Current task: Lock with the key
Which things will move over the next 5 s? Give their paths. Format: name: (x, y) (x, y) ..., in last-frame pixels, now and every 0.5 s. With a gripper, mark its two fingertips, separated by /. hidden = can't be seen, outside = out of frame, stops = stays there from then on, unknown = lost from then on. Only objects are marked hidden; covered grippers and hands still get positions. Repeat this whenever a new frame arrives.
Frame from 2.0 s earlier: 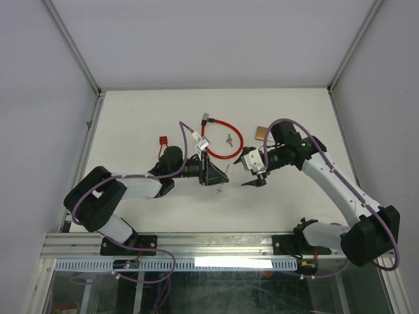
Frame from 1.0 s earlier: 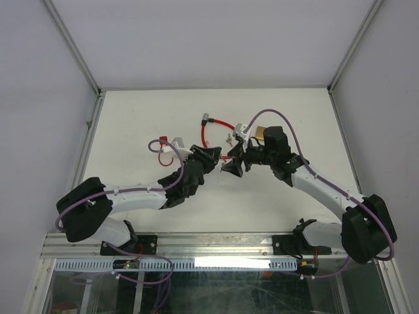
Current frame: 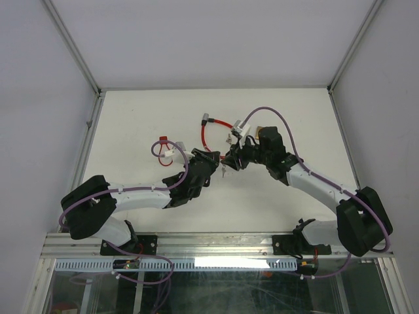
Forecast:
small brass padlock: (212, 153) (211, 153) (210, 152) (211, 152) (216, 154) (229, 159) (249, 166) (249, 168) stops
small silver keys: (224, 169) (225, 169) (225, 168) (231, 166) (243, 164) (254, 163) (259, 166) (260, 168) stops
robot's left gripper: (214, 156)/(218, 152) (213, 155)/(217, 151) (213, 155)/(217, 151) (204, 149)/(207, 145) (199, 152)/(203, 149) (231, 167)/(235, 167) (249, 172)/(253, 172) (247, 172)/(252, 172) (235, 168)/(249, 171) (221, 168)/(237, 174) (207, 163)/(226, 169)
robot's right gripper: (221, 161)/(225, 155) (219, 165)/(222, 160) (220, 161)/(220, 161) (218, 166)/(218, 166) (228, 165)/(228, 165) (254, 160)/(254, 160) (260, 163)/(260, 163) (259, 165)/(261, 164) (259, 162)/(264, 159) (260, 146)/(265, 142) (249, 143)/(253, 135)

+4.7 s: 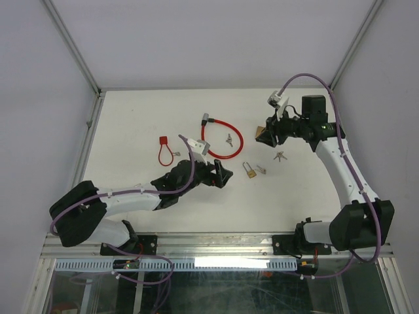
robot's left gripper: (215, 166)/(232, 172) (198, 165)/(218, 170) (183, 174)/(204, 173) (158, 185)/(178, 174) (146, 193)/(161, 182) (144, 198)/(154, 189) (149, 196)/(156, 190) (148, 195)/(158, 188) (149, 194)/(156, 189) (163, 194)/(170, 190) (195, 193)/(203, 191)
robot's right gripper: (256, 139)/(261, 133) (247, 153)/(251, 145) (246, 153)/(250, 144) (246, 154)/(250, 145) (246, 155)/(250, 146) (246, 155)/(250, 146) (246, 155)/(250, 146) (246, 155)/(250, 146) (246, 155)/(250, 146) (244, 158)/(248, 149) (240, 163)/(243, 156)

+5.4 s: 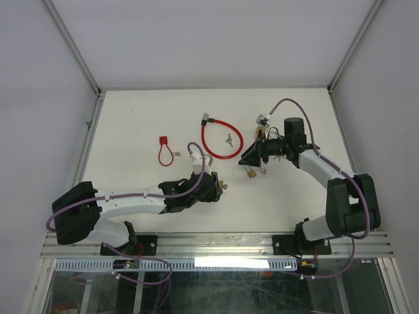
medium brass padlock: (215, 183) (221, 183) (222, 183) (223, 181) hidden hidden hidden (230, 182) (230, 183) stops
robot's left gripper: (213, 190)/(221, 191) (218, 188)/(226, 190) (218, 187)/(226, 190) (220, 183)/(228, 186) (220, 182)/(228, 185) (215, 182)/(233, 194) (202, 176)/(217, 196) (212, 177)/(218, 201) (223, 174)/(226, 191) (224, 180)/(224, 185) (225, 182)/(226, 185)
robot's right gripper: (239, 162)/(241, 156) (236, 163)/(239, 160) (227, 175)/(230, 173) (223, 180)/(227, 179) (223, 180)/(223, 180) (224, 180)/(225, 179) (232, 178)/(232, 176) (237, 186)/(236, 184) stops

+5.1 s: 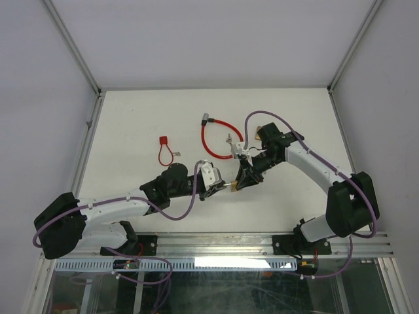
robot's left gripper: (225, 182)/(226, 186) (214, 175)/(222, 195) (218, 178)/(222, 190) (223, 184)/(225, 189) (226, 189)/(226, 190) (227, 190)/(229, 195) (227, 188)/(228, 195) (227, 191)/(227, 193) (222, 193)/(222, 194) (217, 192)/(217, 193) (216, 189)/(216, 190)
robot's right gripper: (236, 187)/(235, 185) (236, 187)/(235, 185) (236, 188)/(235, 185) (236, 188)/(235, 185) (237, 188)/(236, 186) (237, 190)/(236, 188) (236, 190)/(235, 187) (236, 190)/(235, 188) (237, 192)/(233, 180) (241, 188)/(235, 166) (232, 189)/(228, 176)

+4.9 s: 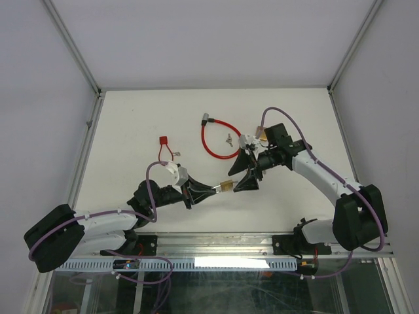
medium brass padlock: (223, 187) (223, 185) (223, 184) (223, 184) (224, 185) (224, 185) (224, 185) (227, 183) (226, 182) (224, 180) (225, 178)
robot's left gripper: (215, 189)/(216, 190) (215, 187)/(215, 188) (216, 187)/(217, 188) (217, 184)/(217, 185) (218, 186)/(219, 187) (220, 186)/(221, 187) (222, 184)/(222, 184) (227, 183)/(228, 184) (226, 187)/(227, 188) (222, 184)/(224, 190) (214, 180)/(217, 186)
robot's right gripper: (233, 189)/(228, 175) (229, 183)/(228, 183) (229, 184)/(229, 182) (228, 182)/(227, 181) (229, 184)/(228, 182) (230, 184)/(229, 182) (228, 186)/(228, 184) (231, 178)/(231, 177) (227, 176)/(227, 175) (227, 175)/(227, 173) (230, 171)/(229, 169)

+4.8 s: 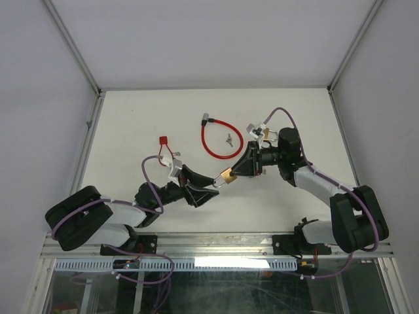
medium brass padlock: (225, 178) (226, 177) (227, 177) (226, 177) (225, 176) (223, 178) (221, 181) (215, 184) (213, 185) (212, 186) (210, 188)
robot's left gripper: (215, 181)/(219, 191) (215, 182)/(217, 185) (217, 183)/(218, 185) (218, 182)/(219, 185) (217, 182)/(217, 183) (216, 183)/(217, 183) (215, 185)/(216, 186) (210, 187)/(210, 187) stops
robot's right gripper: (230, 172)/(230, 171) (230, 171)/(230, 169) (230, 171)/(230, 169) (230, 171)/(230, 169) (229, 172)/(228, 170) (227, 174)/(226, 172) (223, 177)/(223, 176) (217, 181)/(217, 180) (215, 182)/(216, 181) stops

